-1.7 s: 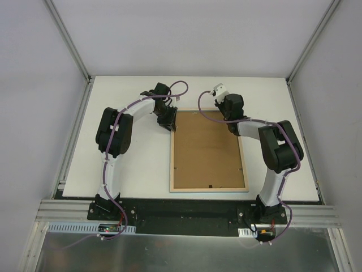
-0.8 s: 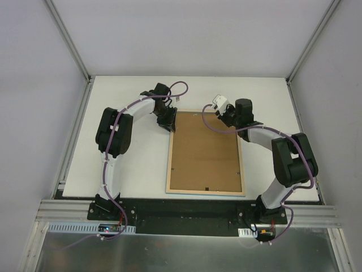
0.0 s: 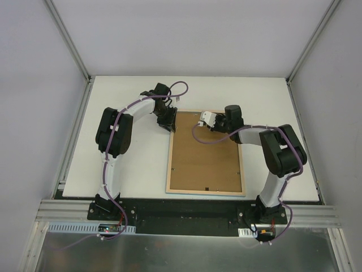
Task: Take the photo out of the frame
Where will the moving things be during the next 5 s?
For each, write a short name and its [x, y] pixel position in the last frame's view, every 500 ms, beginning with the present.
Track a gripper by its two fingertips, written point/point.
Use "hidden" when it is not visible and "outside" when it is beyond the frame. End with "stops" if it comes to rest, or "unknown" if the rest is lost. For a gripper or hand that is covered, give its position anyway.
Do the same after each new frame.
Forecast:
thin black screwdriver: hidden hidden hidden [236, 112] [227, 117] [224, 116] [222, 119] [219, 125] [217, 130] [219, 138] [232, 134]
robot's left gripper: [172, 131]/[175, 131] [172, 131]/[175, 131] [172, 131]/[175, 131] [172, 121]/[183, 124] [210, 120]/[216, 129] [216, 128]/[220, 132] [214, 134]/[214, 134] [211, 139]/[211, 140] [211, 142]/[211, 142] [205, 135]/[211, 145] [174, 120]/[184, 127]
robot's right gripper: [214, 123]/[215, 120] [215, 117]/[216, 114] [223, 103]/[225, 101] [230, 98]/[232, 98] [220, 105]/[222, 107] [215, 107]/[216, 109] [215, 105]/[221, 110] [211, 119]/[215, 122] [212, 125]/[214, 126] [216, 133]/[218, 133] [228, 131]/[230, 128]

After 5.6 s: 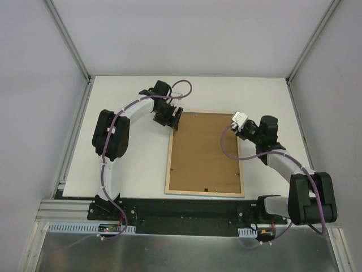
robot's left gripper: [166, 125]/[177, 130] [168, 124]/[177, 128] [172, 122]/[175, 123] stops
robot's right gripper: [230, 125]/[232, 121] [232, 126]/[234, 123] [233, 129]/[235, 126] [232, 132]/[234, 129] [233, 130]/[234, 127] [231, 129]/[232, 125] [231, 126]/[232, 123] [230, 123]/[231, 120] [228, 125]/[229, 122] stops

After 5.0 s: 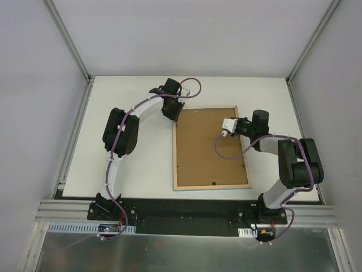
thin black screwdriver: hidden [234, 124] [238, 120] [240, 119] [242, 118] [243, 116] [241, 117] [242, 115] [243, 112] [244, 109] [246, 117]
robot's right gripper: [227, 122]/[228, 118] [229, 126]/[229, 123] [230, 113]/[232, 109] [232, 120]/[233, 117] [240, 111]/[243, 111] [240, 109]/[244, 109] [242, 108]/[246, 108] [243, 106]/[246, 107] [240, 103]/[243, 104] [243, 102]/[246, 103] [246, 104]/[250, 103]

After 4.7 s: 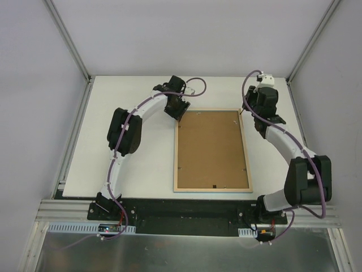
wooden picture frame: [210, 148] [210, 148] [210, 148] [210, 148] [210, 148] [207, 150] [198, 149] [191, 144] [189, 139] [194, 135] [194, 135]
thin black screwdriver: [245, 108] [247, 123] [250, 138] [249, 140] [248, 141] [248, 143] [242, 144] [232, 140] [222, 137] [222, 140] [227, 138]
robot's left gripper: [174, 117]/[179, 120] [167, 124]/[175, 129] [167, 127]/[175, 133] [167, 129]/[176, 134] [171, 136]/[181, 142] [174, 138]/[176, 138] [167, 133]/[168, 133] [160, 127]/[160, 127] [157, 126]/[158, 126] [161, 126]/[162, 126] [162, 126]/[163, 126]
robot's right gripper: [245, 97]/[248, 98] [248, 114]/[252, 113] [246, 130]/[249, 128] [244, 132]/[247, 131] [243, 133]/[247, 132] [242, 135]/[246, 133] [238, 136]/[242, 135] [223, 131]/[225, 128] [214, 130]/[216, 128] [215, 134]/[217, 131] [219, 132]/[221, 130]

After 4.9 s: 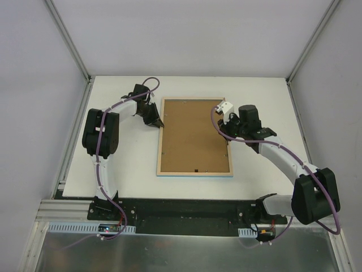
robot's left gripper: [162, 126]/[163, 126] [162, 126]/[163, 126] [159, 121]/[169, 119] [184, 150]/[188, 160] [185, 167]/[185, 179] [185, 166]/[185, 176] [186, 170]/[186, 174] [188, 170]/[188, 172] stops
robot's right gripper: [219, 132]/[221, 129] [219, 133]/[222, 131] [220, 133]/[222, 131] [224, 131]/[226, 129] [224, 130]/[226, 129] [223, 129]/[226, 128] [225, 129]/[227, 128] [226, 129]/[229, 128] [225, 131]/[228, 130] stops

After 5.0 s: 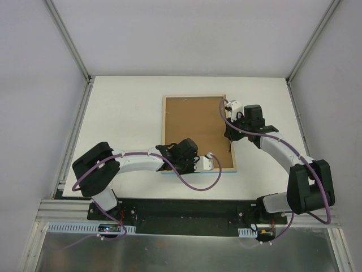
thin black screwdriver: [231, 141] [231, 141] [231, 142] [231, 142] [231, 142] [231, 142] [232, 140] [238, 133] [242, 131] stops
robot's left gripper: [189, 170]/[189, 172] [189, 170]/[189, 172] [189, 169]/[189, 171] [189, 170]/[189, 172] [189, 170]/[189, 171] [189, 170]/[189, 171] [189, 170]/[189, 172] [189, 169]/[189, 171] [187, 166]/[188, 175] [176, 144]/[181, 159] [159, 127]/[170, 138]
robot's right gripper: [225, 134]/[228, 133] [225, 134]/[228, 132] [225, 135]/[227, 133] [224, 136]/[227, 135] [224, 138]/[226, 136] [224, 137]/[227, 135] [226, 133]/[228, 132] [232, 126]/[235, 125] [237, 123]/[240, 122] stops

